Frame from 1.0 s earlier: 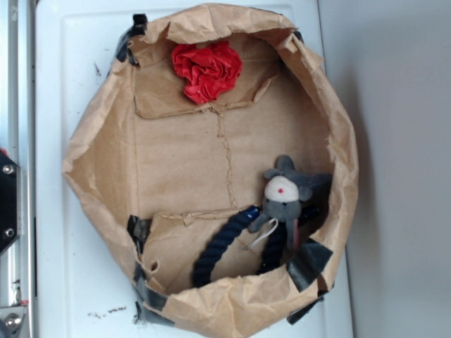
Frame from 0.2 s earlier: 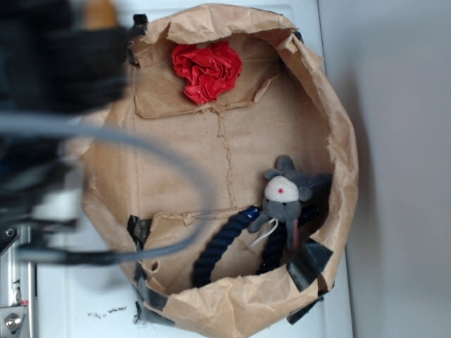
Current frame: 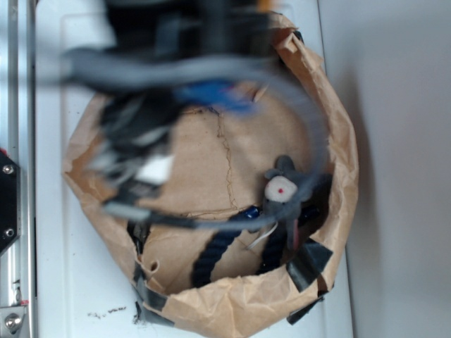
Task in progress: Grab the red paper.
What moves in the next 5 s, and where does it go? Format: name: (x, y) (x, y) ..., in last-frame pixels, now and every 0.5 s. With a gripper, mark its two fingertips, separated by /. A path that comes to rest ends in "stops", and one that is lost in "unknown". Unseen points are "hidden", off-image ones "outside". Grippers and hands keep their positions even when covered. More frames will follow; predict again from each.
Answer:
black robot gripper: (173, 46)/(236, 63) (214, 58)/(274, 75) (215, 120)/(264, 158) (177, 83)/(226, 122) (173, 74)/(223, 114) (186, 50)/(236, 86) (206, 44)/(254, 79) (223, 50)/(268, 84) (225, 62)/(266, 96) (221, 65)/(262, 98) (210, 69)/(248, 103)

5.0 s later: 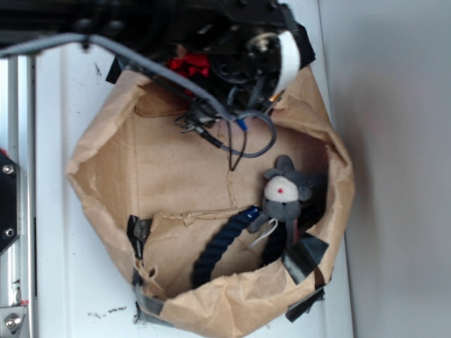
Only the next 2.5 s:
crumpled red paper: (206, 70) (206, 71) (204, 76) (202, 81) (204, 82) (206, 83)
black robot gripper: (210, 69)/(248, 103) (184, 47)/(235, 80) (182, 51)/(231, 84) (179, 56)/(228, 88) (182, 58)/(228, 90) (185, 61)/(230, 92)

